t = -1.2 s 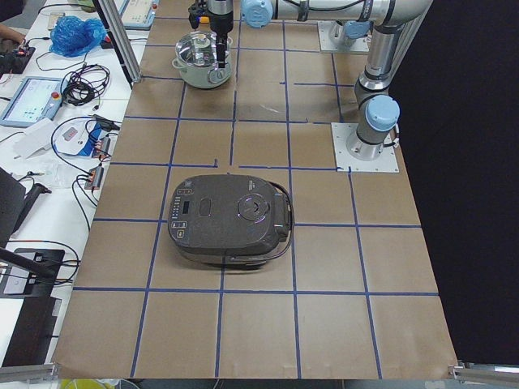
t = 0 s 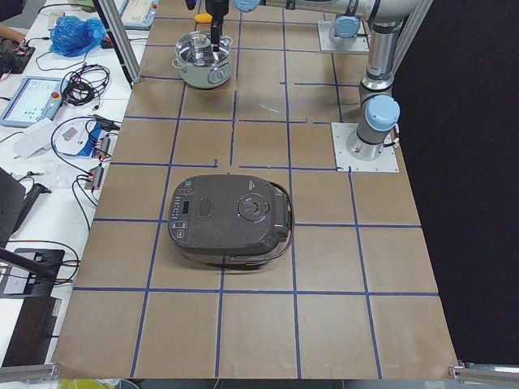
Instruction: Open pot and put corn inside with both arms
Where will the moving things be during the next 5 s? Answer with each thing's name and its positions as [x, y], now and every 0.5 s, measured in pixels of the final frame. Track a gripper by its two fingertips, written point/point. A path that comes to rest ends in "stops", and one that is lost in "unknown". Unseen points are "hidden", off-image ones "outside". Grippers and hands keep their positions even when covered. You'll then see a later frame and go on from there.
glass pot lid: [203, 48] [203, 48] [203, 48] [203, 48] [198, 55] [192, 63] [188, 77] [186, 116] [189, 138] [192, 142] [192, 142]
yellow corn cob: [207, 18] [207, 18] [207, 18] [207, 18] hidden hidden hidden [201, 41] [202, 47] [203, 56] [202, 59]
left gripper: [216, 51]/[217, 41] [203, 38]/[205, 28] [198, 38]/[200, 28] [197, 45]/[200, 36] [193, 51]/[196, 43] [188, 56]/[191, 50] [185, 69]/[187, 64] [183, 111]/[185, 105] [184, 134]/[187, 127] [186, 138]/[189, 127] [201, 103]/[204, 91]
right gripper: outside outside outside outside outside outside outside [204, 44]/[204, 38] [204, 51]/[204, 45] [204, 60]/[204, 52] outside

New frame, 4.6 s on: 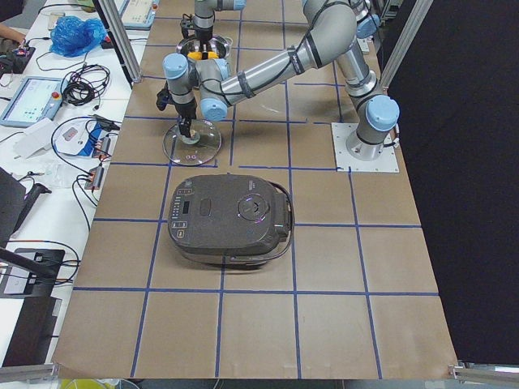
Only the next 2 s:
left gripper: [186, 138]/[189, 126] [203, 99]/[206, 87] [220, 62]/[223, 51] [228, 60]/[231, 49] [234, 61]/[238, 50]

